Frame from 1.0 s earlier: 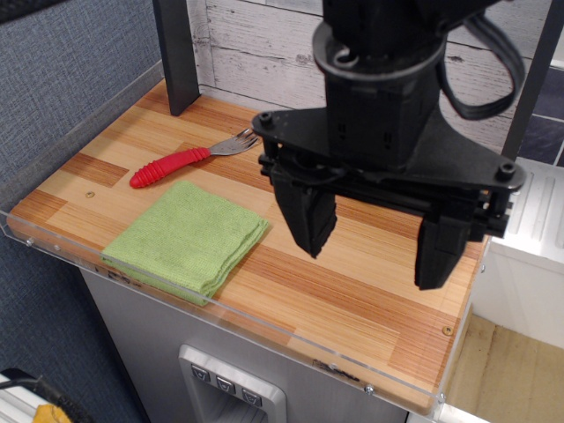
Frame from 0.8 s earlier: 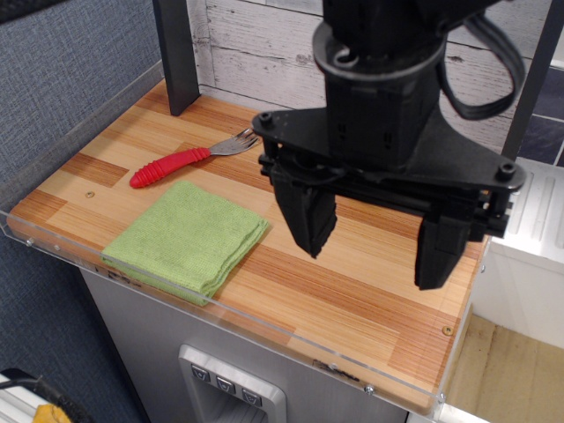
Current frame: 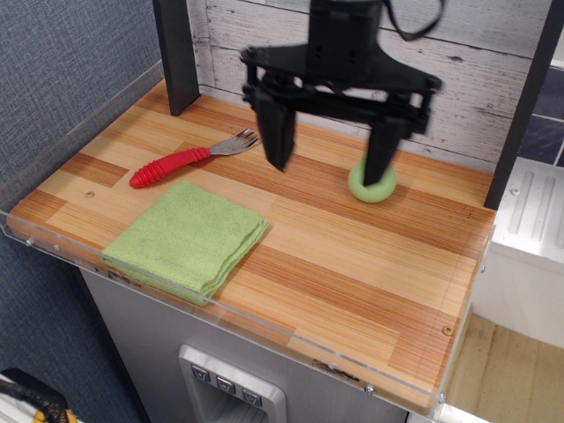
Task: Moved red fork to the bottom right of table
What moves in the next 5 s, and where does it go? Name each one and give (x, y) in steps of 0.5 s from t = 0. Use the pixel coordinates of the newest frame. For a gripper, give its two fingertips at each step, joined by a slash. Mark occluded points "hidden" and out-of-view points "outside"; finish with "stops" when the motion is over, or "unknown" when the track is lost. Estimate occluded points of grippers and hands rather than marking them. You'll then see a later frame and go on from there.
red-handled fork: (192, 158) (192, 158) (192, 158) (192, 158) (192, 158) (192, 157) (187, 153) (177, 147) (179, 140) (200, 169) (252, 219)
black robot gripper: (280, 169)/(370, 185) (234, 126)/(302, 144) (202, 123)/(258, 145) (173, 126)/(223, 149) (170, 141)/(210, 167) (169, 150)/(201, 174) (167, 152)/(191, 169) (161, 148)/(181, 163) (167, 143)/(188, 157) (184, 175)/(212, 186) (237, 231)/(270, 236)

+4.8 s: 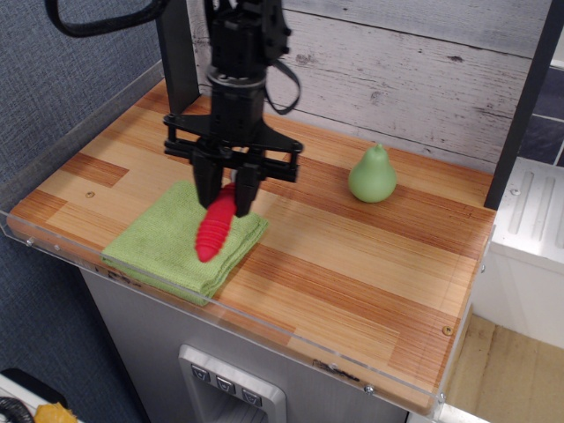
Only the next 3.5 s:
red-handled fork: (225, 198) (294, 251) (343, 295) (360, 319) (368, 318) stops
black robot gripper: (209, 207)/(241, 216) (280, 267)/(314, 265) (331, 315)/(363, 303) (351, 339)/(378, 318) (351, 327)/(386, 305) (323, 294)/(374, 280) (295, 261)/(362, 255) (272, 234)/(352, 235)

